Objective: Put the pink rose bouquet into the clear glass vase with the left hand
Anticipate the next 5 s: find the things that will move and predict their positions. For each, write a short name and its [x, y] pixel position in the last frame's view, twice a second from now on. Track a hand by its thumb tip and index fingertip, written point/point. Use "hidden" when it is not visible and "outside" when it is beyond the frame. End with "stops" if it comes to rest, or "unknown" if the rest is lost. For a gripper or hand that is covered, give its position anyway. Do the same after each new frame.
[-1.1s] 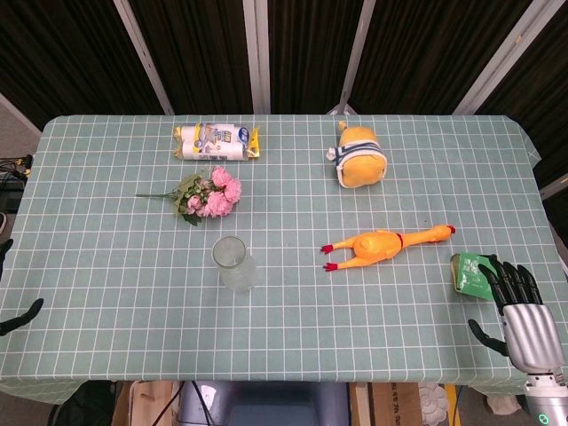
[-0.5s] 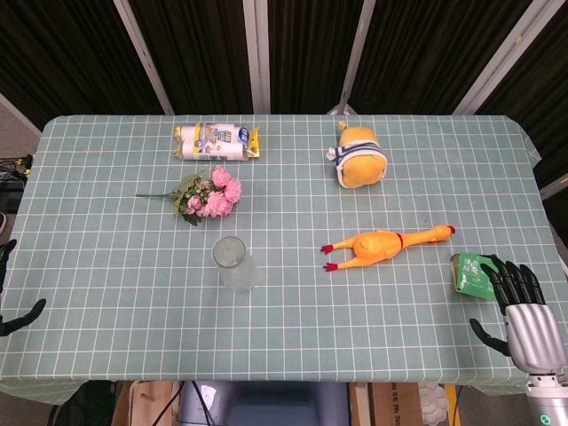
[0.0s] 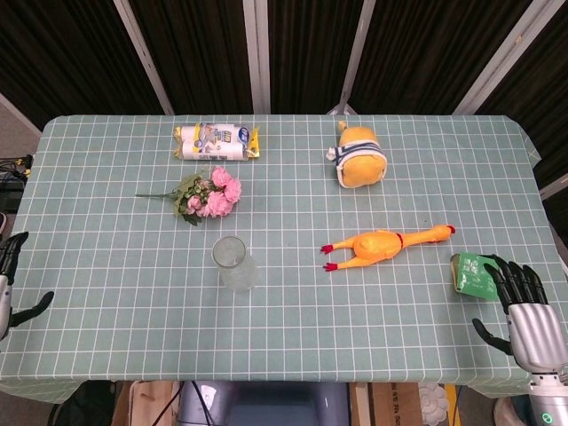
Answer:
pink rose bouquet: [204, 194] [204, 194] [204, 194] [204, 194] [204, 194] [208, 192] [205, 196] [191, 196] [177, 185] [167, 163] [161, 155]
left robot hand: [51, 294]/[27, 233] [98, 243]/[97, 183] [140, 220]/[144, 165] [172, 216]/[177, 163] [200, 218]/[207, 170] [209, 217]/[217, 173] [205, 214]/[213, 176] [192, 212]/[200, 173] [173, 200]/[178, 162] [152, 184]/[154, 137] [141, 181]/[143, 135]
right robot hand: [475, 320]/[485, 264] [478, 318]/[490, 263] [484, 314]/[496, 260] [485, 312]/[499, 258] [486, 311]/[500, 257] [489, 311]/[504, 257] [491, 312]/[506, 258] [490, 313]/[506, 258] [487, 313]/[501, 259] [484, 314]/[497, 260] [483, 314]/[496, 260]

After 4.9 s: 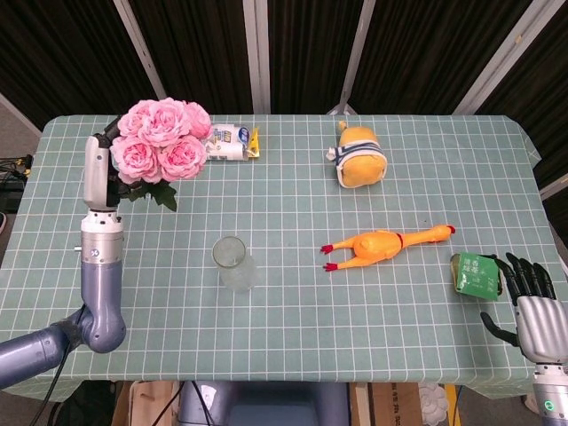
pink rose bouquet: [160, 151] [166, 165] [188, 182] [212, 194] [229, 213] [227, 221] [231, 233] [223, 241] [227, 243] [235, 248] [235, 248]
left robot hand: [139, 178]/[142, 130] [145, 192]/[145, 150] [171, 206]/[170, 168] [195, 216]/[195, 178] [212, 230]/[214, 192] [211, 237]/[213, 198] [213, 252]/[221, 191] [199, 260]/[219, 196] [162, 251]/[169, 190] [103, 255]/[90, 195] [64, 278]/[39, 224]

